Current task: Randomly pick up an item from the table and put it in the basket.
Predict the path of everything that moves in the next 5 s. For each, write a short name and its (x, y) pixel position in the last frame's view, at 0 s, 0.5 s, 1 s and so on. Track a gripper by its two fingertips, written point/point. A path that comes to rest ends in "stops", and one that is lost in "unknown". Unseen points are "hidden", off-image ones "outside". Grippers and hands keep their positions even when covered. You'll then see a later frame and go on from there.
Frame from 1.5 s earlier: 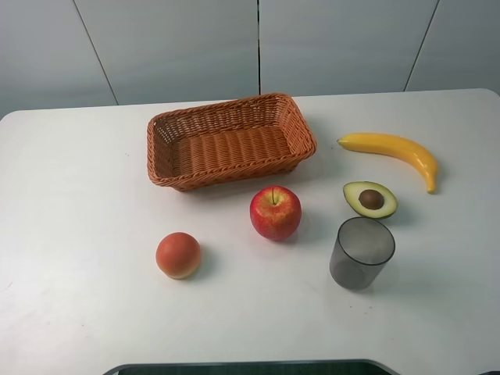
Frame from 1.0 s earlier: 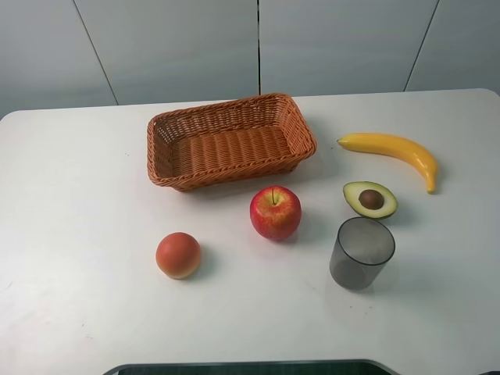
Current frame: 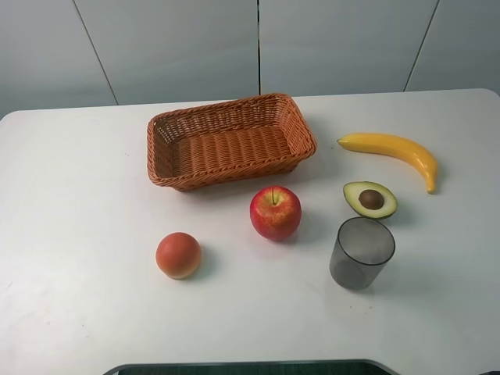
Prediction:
black robot gripper: outside outside (427, 163)/(487, 94) (385, 218)/(418, 141) (356, 252)/(370, 196) (283, 219)/(308, 172) (260, 217)/(304, 174) (258, 224)/(303, 185) (254, 224)/(301, 187) (257, 230)/(299, 193) (260, 229)/(297, 196)

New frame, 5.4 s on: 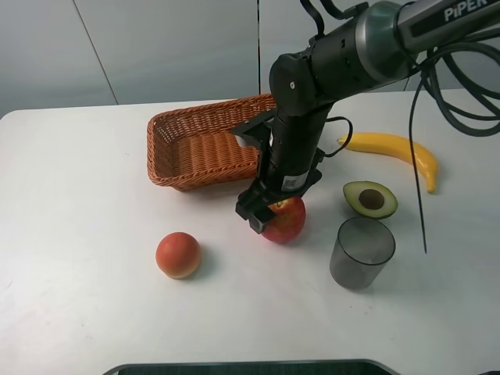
red apple: (280, 216) (280, 207) (271, 156) (252, 128) (233, 100) (231, 120) (225, 130) (209, 148) (205, 147) stops
black robot gripper: (262, 230)/(299, 198) (262, 222)/(300, 188) (247, 173)/(295, 137) (231, 142)/(275, 112) (215, 112)/(254, 87) (215, 130)/(251, 107) (212, 134)/(257, 106) (215, 120)/(265, 93) (288, 119)/(345, 106) outside outside

